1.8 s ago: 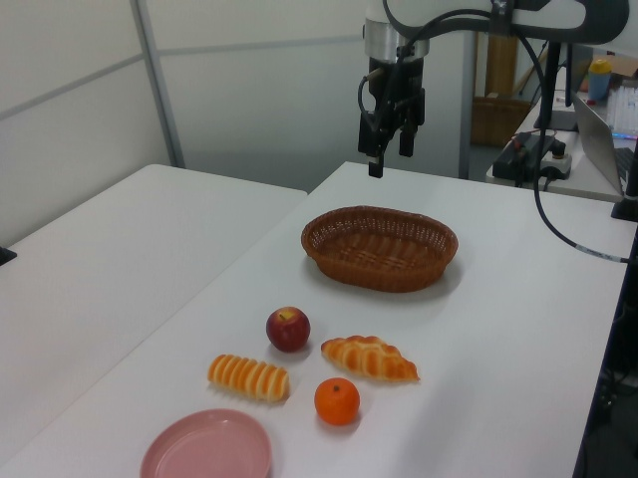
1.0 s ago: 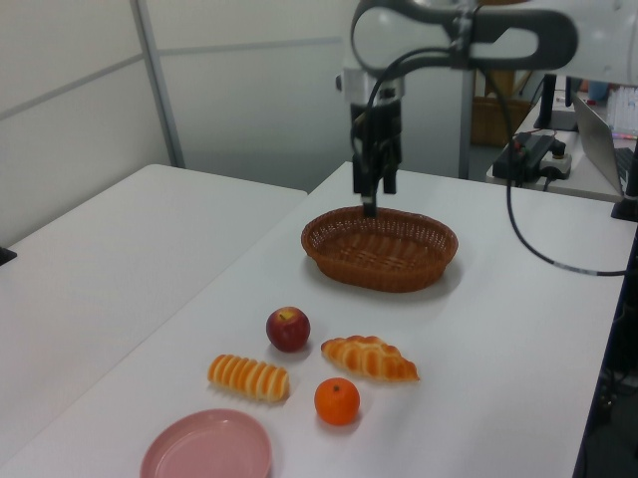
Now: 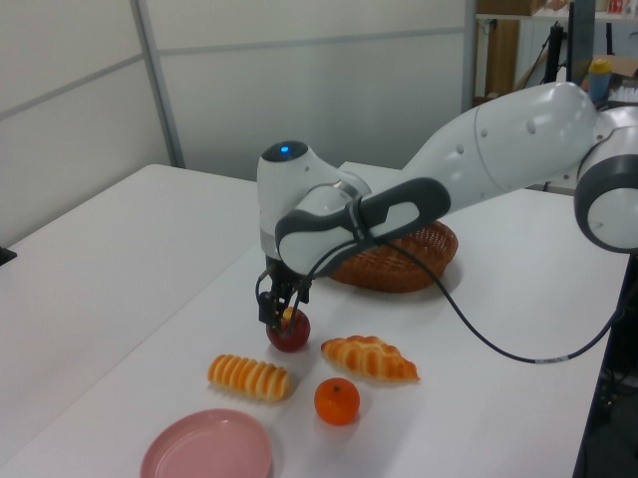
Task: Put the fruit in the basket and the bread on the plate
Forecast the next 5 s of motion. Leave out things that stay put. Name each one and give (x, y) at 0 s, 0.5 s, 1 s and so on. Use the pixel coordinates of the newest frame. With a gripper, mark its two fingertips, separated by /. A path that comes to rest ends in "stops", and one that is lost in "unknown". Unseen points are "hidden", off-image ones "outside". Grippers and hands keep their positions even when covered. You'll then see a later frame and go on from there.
red apple: (288, 330) (288, 329) (290, 294) (343, 223) (374, 214) (376, 237) (374, 245) (374, 246) (374, 246) (374, 246) hidden
gripper: (303, 302)/(277, 331) (299, 311)/(275, 337) (301, 280)/(275, 304) (353, 195)/(322, 211) (400, 204)/(370, 218) (390, 221)/(360, 235) (374, 202)/(340, 217) (308, 265)/(273, 286) (277, 335)/(243, 363) (274, 364)/(247, 393) (267, 370)/(255, 382)

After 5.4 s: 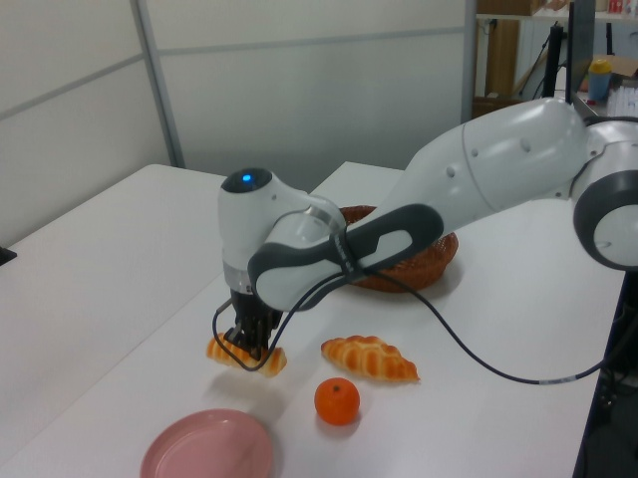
ridged bread roll: (246, 355) (221, 399) (215, 433) (222, 445) stops
orange: (337, 401) (337, 401) (337, 401) (337, 401) (337, 401) (337, 401) (337, 401) (336, 402) (335, 371) (336, 286) (359, 240)
gripper: (262, 352)/(257, 357) (239, 395)/(233, 401) (231, 428)/(226, 434) (240, 407)/(214, 436) (285, 328)/(250, 366) (347, 315)/(324, 351) (349, 356)/(327, 392) (353, 385)/(333, 422) (351, 377)/(333, 407) (346, 262)/(320, 282) (382, 218)/(359, 235)

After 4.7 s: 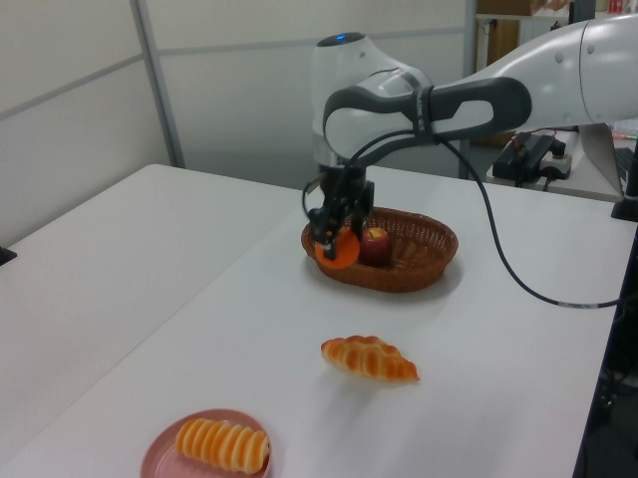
orange: (337, 248) (372, 235) (405, 235) (389, 257) (380, 262) (380, 262) hidden hidden (380, 262) stops
golden croissant: (370, 358) (370, 358) (370, 358) (370, 358) (370, 358) (370, 358) (373, 350) (375, 344) (349, 330) (276, 346) (234, 422)
gripper: (357, 239)/(332, 257) (392, 214)/(371, 231) (419, 226)/(401, 243) (411, 212)/(389, 233) (348, 261)/(325, 286) (351, 330)/(331, 361) (373, 335)/(356, 368) (378, 336)/(367, 354) (347, 327)/(342, 334) (279, 343)/(271, 350) (228, 421)/(219, 431)

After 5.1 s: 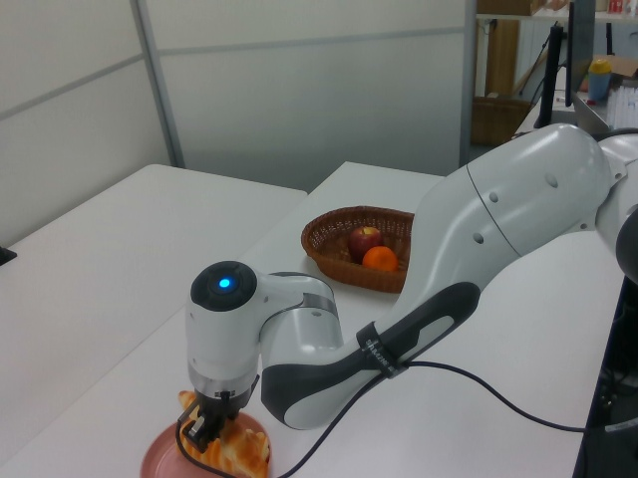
golden croissant: (225, 438) (221, 438) (201, 467) stops
gripper: (226, 426)/(217, 436) (223, 423)/(208, 439) (218, 415)/(175, 452) (221, 349)/(168, 382) (332, 237)/(290, 264) (397, 203)/(367, 228) (419, 200)/(390, 223) (431, 183)/(401, 204) (411, 188)/(382, 210) (396, 175)/(366, 195) (395, 168)/(365, 188)

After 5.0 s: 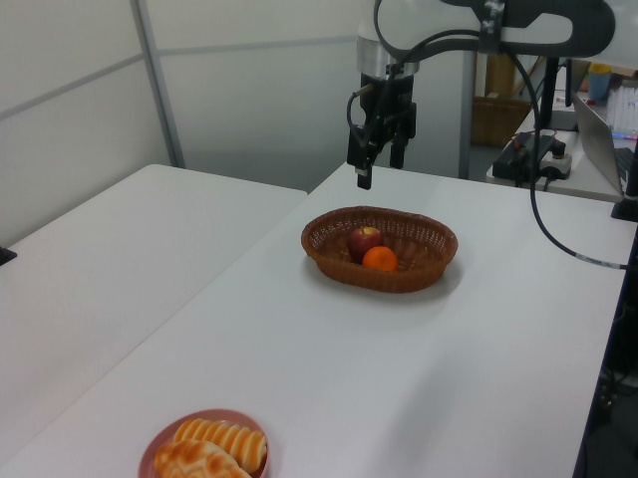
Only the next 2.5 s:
gripper: (395, 168)/(365, 188) (392, 169)/(363, 189) (389, 176)/(360, 196) stops

